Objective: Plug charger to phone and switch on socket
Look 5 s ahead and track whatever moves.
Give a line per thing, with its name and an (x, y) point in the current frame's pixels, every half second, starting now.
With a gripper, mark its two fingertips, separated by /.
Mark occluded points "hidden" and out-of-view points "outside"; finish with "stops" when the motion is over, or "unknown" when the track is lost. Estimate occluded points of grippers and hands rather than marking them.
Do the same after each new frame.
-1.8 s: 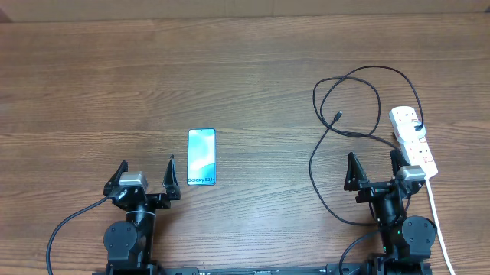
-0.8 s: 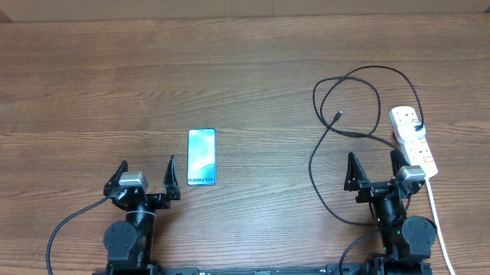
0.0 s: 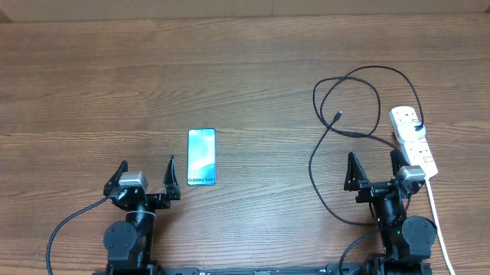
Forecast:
robot's left gripper: (128, 162)/(169, 161) (128, 162)/(169, 161) (128, 162)/(169, 161) (128, 162)/(169, 161) (128, 162)/(169, 161) (128, 162)/(169, 161) (133, 160)/(173, 161) (137, 156)/(179, 163) (140, 128)/(181, 130) (174, 118)/(212, 117) (181, 126)/(218, 122)

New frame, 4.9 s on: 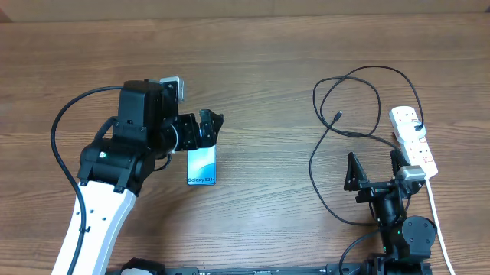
robot's left gripper: (180, 125)/(218, 122) (182, 122)/(219, 118) (191, 132)/(228, 126) (187, 140)/(223, 135) (186, 145)/(222, 144) (188, 154)/(223, 153) (188, 165)/(222, 164) (187, 166)/(222, 165) (189, 165)/(222, 164) (188, 162)/(222, 161) (185, 156)/(219, 156)

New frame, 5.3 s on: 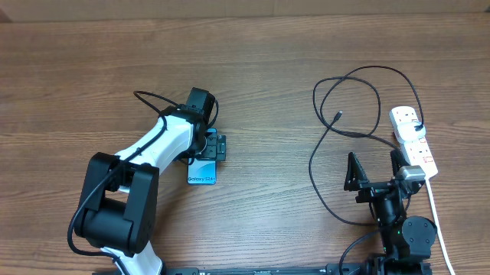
blue-screen Galaxy phone: (201, 157) (201, 157) (201, 157) (200, 158) (199, 162) (203, 155) (213, 144) (220, 136) (230, 136) (238, 138) (243, 137)
robot's left gripper: (184, 156)/(218, 155) (185, 157)/(217, 156) (188, 158)/(213, 158) (188, 164)/(211, 163) (187, 166)/(210, 166) (192, 158)/(214, 157) (202, 148)/(224, 144) (210, 141)/(232, 136) (222, 143)/(242, 133) (230, 146)/(248, 133) (236, 145)/(253, 130)

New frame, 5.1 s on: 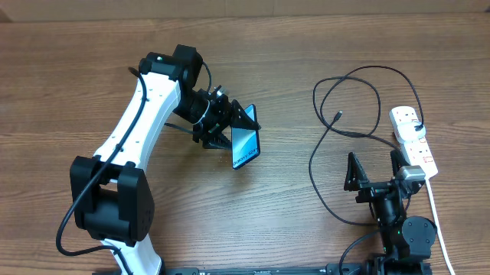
blue-screen Galaxy phone: (244, 137) (245, 135) (244, 133) (243, 131) (243, 129) (229, 129) (217, 128) (210, 125) stops
robot's left gripper: (237, 145)/(253, 130) (236, 144)/(253, 129) (237, 139)/(253, 125) (234, 138)/(251, 125) (235, 137)/(252, 124) (222, 137)/(241, 126) (203, 132)/(224, 124) (196, 130)/(217, 123) (194, 129)/(216, 122) (194, 130)/(215, 120) (200, 134)/(220, 121)
robot's right gripper: (352, 154)/(391, 152) (352, 154)/(391, 152) (352, 154)/(391, 152) (352, 154)/(391, 152) (352, 154)/(391, 152) (352, 154)/(391, 152) (351, 155)/(389, 152) (338, 161)/(350, 161) (335, 164)/(343, 166) (331, 171)/(346, 188) (329, 192)/(349, 220)

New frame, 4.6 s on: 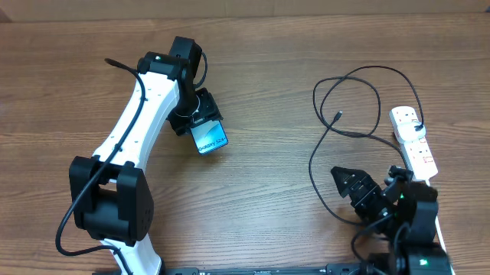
blue-screen Galaxy phone: (203, 124) (207, 125) (213, 121) (219, 116) (225, 112) (234, 114) (242, 119) (244, 121) (244, 122) stops
robot's left gripper: (195, 131)/(215, 120) (202, 134)/(221, 121) (210, 133)/(227, 117) (218, 126)/(233, 109) (220, 122)/(233, 103) (229, 122)/(242, 103) (240, 127)/(255, 109) (237, 128)/(253, 111) (237, 128)/(253, 111) (235, 127)/(253, 109) (226, 119)/(253, 93)
robot's right gripper: (334, 172)/(350, 192) (328, 192)/(347, 219) (330, 135)/(346, 150) (260, 131)/(279, 137) (242, 120)/(259, 127) (242, 117)/(257, 123) (244, 117)/(257, 122) (246, 119)/(254, 122) (248, 127)/(250, 128) (246, 132)/(246, 133) (245, 132)/(245, 133)

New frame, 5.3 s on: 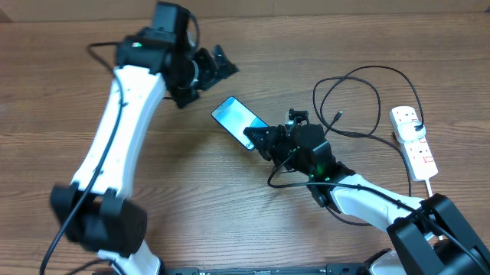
blue-screen Galaxy phone: (240, 123) (232, 124) (229, 126) (227, 129) (225, 131) (225, 136) (226, 137) (227, 139) (224, 138) (221, 137) (217, 141)
robot's left gripper: (202, 96)/(233, 73) (129, 118)/(174, 98) (86, 199)/(129, 169) (168, 184)/(184, 154) (214, 172)/(216, 140) (223, 162)/(225, 134) (217, 158)/(217, 131) (218, 157)/(218, 132) (217, 152)/(216, 132) (216, 148)/(216, 134) (216, 144)/(216, 137)
robot's right gripper: (247, 132)/(247, 132) (241, 132)/(241, 132) (240, 134)/(240, 134) (240, 135)/(240, 135) (238, 138)/(238, 138) (235, 143)/(235, 143) (235, 143)/(235, 143) (236, 145)/(236, 145) (239, 139)/(239, 139) (231, 145)/(231, 145) (228, 148)/(228, 148)

